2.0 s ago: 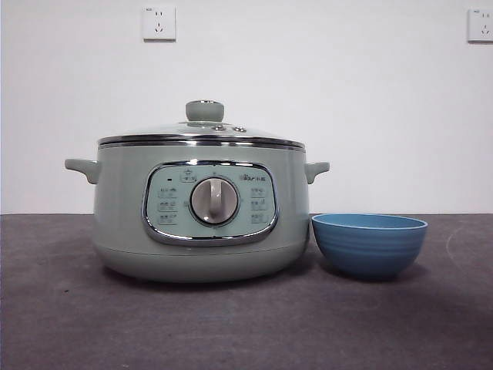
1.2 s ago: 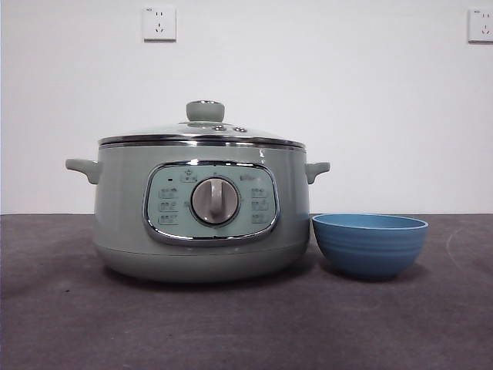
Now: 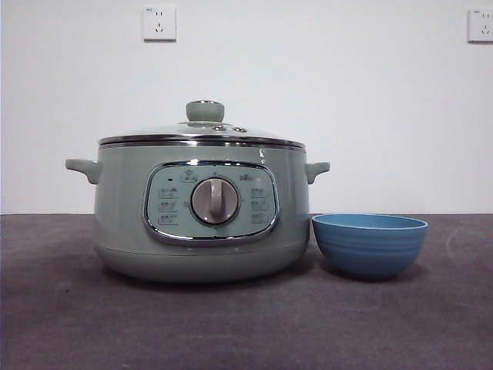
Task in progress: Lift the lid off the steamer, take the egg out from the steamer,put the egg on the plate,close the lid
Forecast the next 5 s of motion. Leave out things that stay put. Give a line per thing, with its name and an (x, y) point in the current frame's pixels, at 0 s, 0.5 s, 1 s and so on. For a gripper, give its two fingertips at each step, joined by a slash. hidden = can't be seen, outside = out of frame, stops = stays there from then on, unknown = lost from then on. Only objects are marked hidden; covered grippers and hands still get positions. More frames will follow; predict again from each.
glass lid with green knob: (202, 129) (202, 129) (202, 129) (202, 129) (202, 129) (202, 129) (202, 129) (202, 129) (200, 122) (151, 17) hidden
left gripper: outside outside outside (154, 36)/(200, 24) (187, 96)/(235, 83) (189, 122)/(236, 119) (196, 122)/(226, 119) (196, 122)/(226, 119) (193, 108)/(225, 105) outside outside

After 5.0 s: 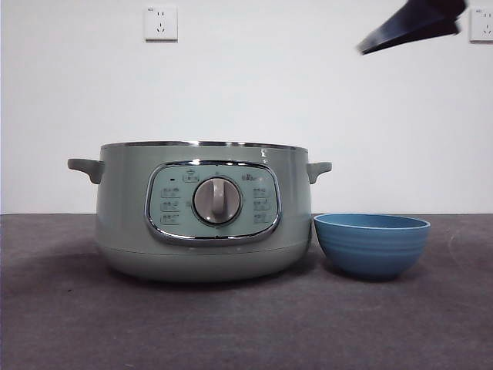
brown egg: hidden hidden hidden hidden hidden (243, 65) (376, 31) (380, 151) (365, 219) (364, 238) hidden
right gripper: (312, 0)/(359, 52) (212, 59)/(269, 98) (166, 142)/(225, 156) (172, 210)/(225, 218) (180, 212)/(218, 218) (217, 86)/(252, 97) (355, 37)/(392, 43) (359, 156)/(398, 158) (344, 223)/(382, 224) (344, 248)/(381, 250) (355, 197)/(396, 203)

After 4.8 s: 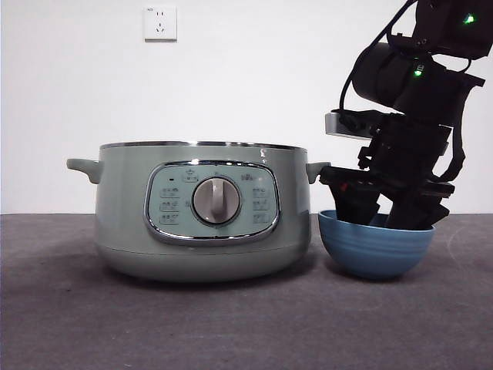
glass lid with green knob: hidden hidden (129, 19) (186, 77) (195, 115) (201, 127) stops
left gripper: outside outside outside (179, 60)/(212, 54) (189, 100)/(221, 98) (195, 118)/(227, 116) (193, 121)/(230, 119) (183, 109)/(226, 105) (152, 38)/(195, 20) outside outside
right gripper: (344, 251)/(383, 254) (369, 130)/(413, 141) (385, 54)/(431, 69) outside outside outside outside outside outside outside outside

